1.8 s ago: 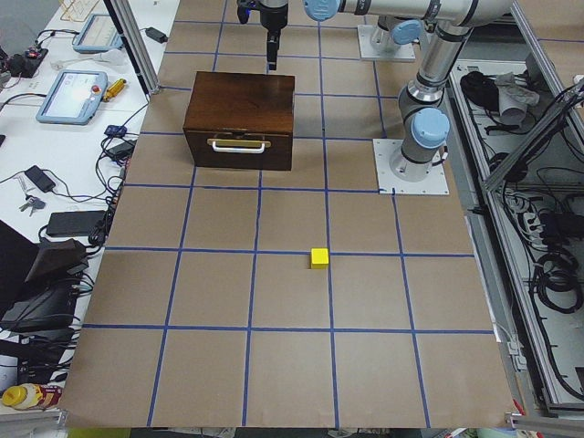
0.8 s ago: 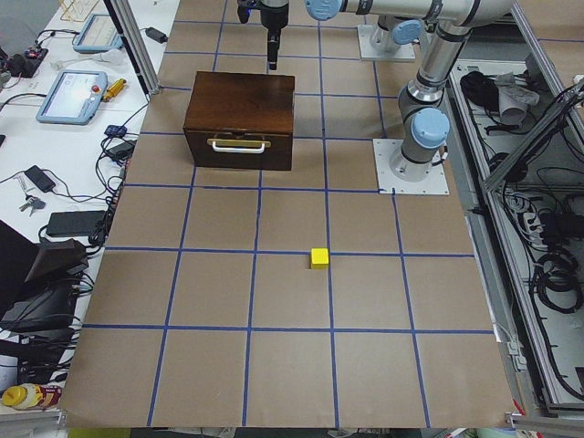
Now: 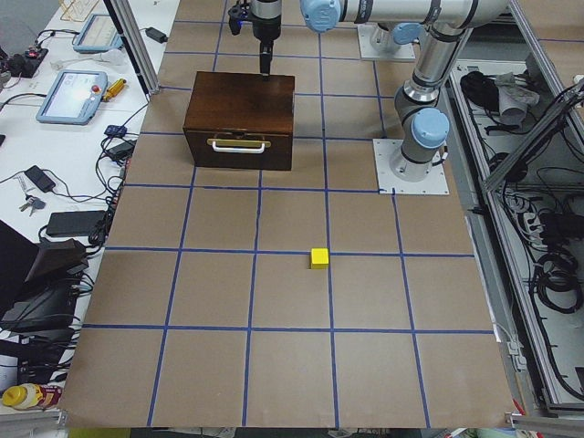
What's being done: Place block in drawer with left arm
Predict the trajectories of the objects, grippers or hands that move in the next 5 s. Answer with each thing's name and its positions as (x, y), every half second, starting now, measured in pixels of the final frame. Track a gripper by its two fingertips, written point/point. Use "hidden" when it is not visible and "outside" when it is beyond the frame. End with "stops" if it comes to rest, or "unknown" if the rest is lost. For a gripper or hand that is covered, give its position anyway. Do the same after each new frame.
wooden drawer with white handle: (239, 129) (239, 129) (239, 129) (239, 129) (239, 129) (239, 129) (239, 129) (239, 129) (239, 129) (239, 134) (238, 145)
robot's left gripper: (266, 81)/(268, 62) (258, 110)/(258, 89) (251, 146)/(250, 123) (245, 161)/(246, 136) (246, 168)/(246, 143) (246, 171)/(246, 146) (245, 174)/(245, 150) (244, 176)/(244, 152) (244, 180)/(244, 156) (246, 190)/(244, 165) (249, 199)/(247, 173)

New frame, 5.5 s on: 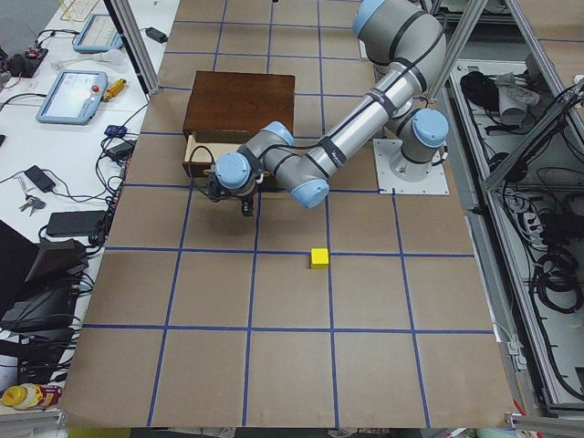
robot's left gripper: (250, 207)/(249, 181) (253, 216)/(251, 189) (254, 219)/(253, 192) (259, 210)/(258, 181) (277, 185)/(276, 156) (286, 152)/(285, 124) (281, 114)/(279, 90) (274, 81)/(272, 61) (270, 72)/(270, 53) (270, 71)/(271, 52) (269, 78)/(273, 59)

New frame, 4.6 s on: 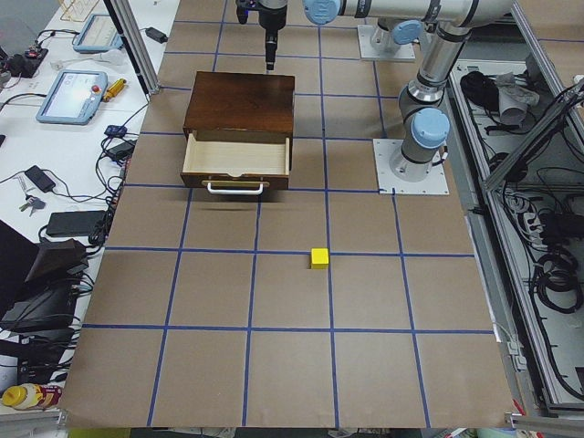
robot's left gripper: (270, 71)/(271, 52) (268, 83)/(273, 64) (271, 114)/(279, 92) (279, 145)/(295, 123) (296, 194)/(320, 176) (301, 234)/(330, 225) (305, 251)/(333, 246) (307, 256)/(334, 254) (307, 258)/(335, 255) (309, 259)/(336, 257) (310, 262)/(336, 260)

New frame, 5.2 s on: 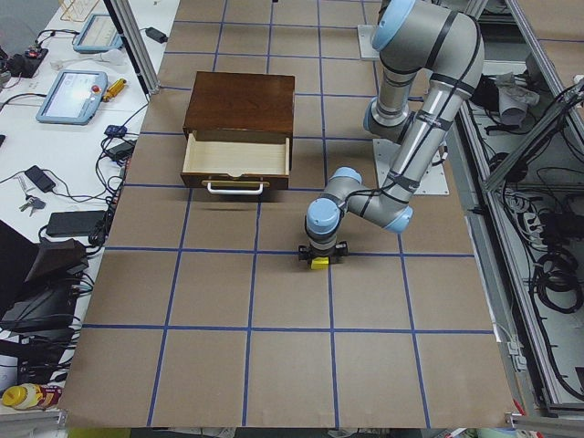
yellow block: (319, 258) (320, 259) (321, 259) (322, 259) (319, 260) (310, 254) (286, 230) (262, 196) (240, 156) stops
robot's left gripper: (310, 262)/(336, 260) (310, 263)/(333, 261) (313, 264)/(330, 262) (313, 264)/(330, 263) (313, 264)/(329, 263) (303, 263)/(319, 262) (278, 242)/(296, 241) (244, 190)/(263, 191) (228, 154)/(246, 155) (233, 153)/(249, 154) (240, 158)/(255, 158)

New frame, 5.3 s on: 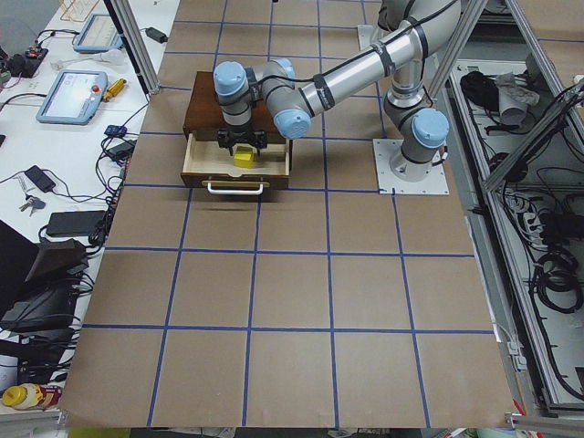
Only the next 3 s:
robot's left gripper: (236, 156)/(257, 156) (235, 138)/(263, 137) (253, 114)/(280, 105) (261, 97)/(274, 79) (270, 73)/(273, 53) (276, 65)/(276, 46) (278, 68)/(278, 49)

